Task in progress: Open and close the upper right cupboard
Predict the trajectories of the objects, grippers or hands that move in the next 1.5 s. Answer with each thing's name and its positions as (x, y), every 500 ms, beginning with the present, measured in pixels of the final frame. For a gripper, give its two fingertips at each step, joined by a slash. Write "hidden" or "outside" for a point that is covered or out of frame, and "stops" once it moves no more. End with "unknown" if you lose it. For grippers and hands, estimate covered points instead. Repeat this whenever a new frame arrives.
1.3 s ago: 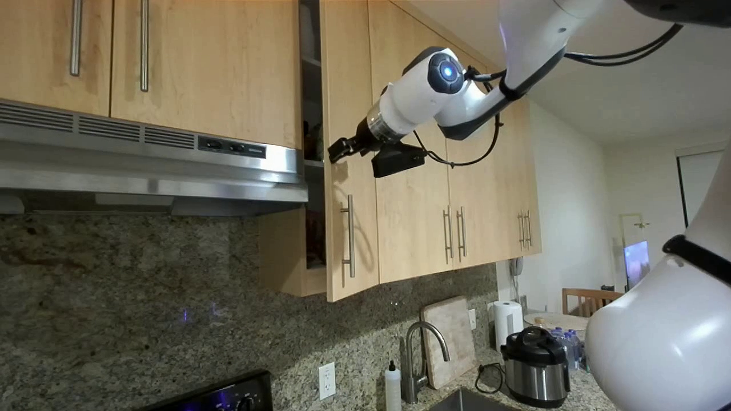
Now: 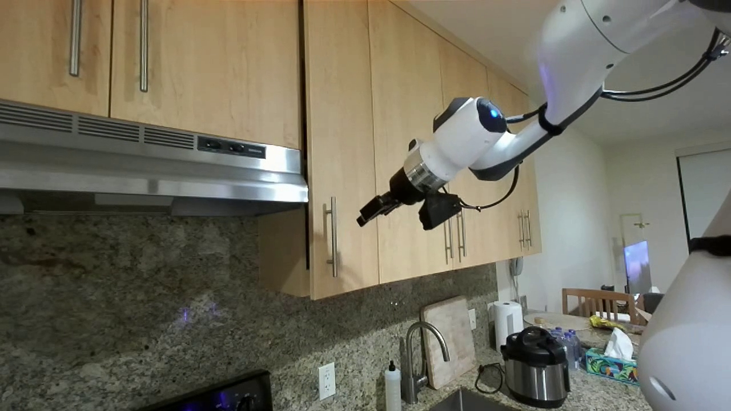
gripper: (382, 211)/(359, 220) (409, 273)/(389, 290) (424, 273)/(402, 290) (424, 271)/(403, 288)

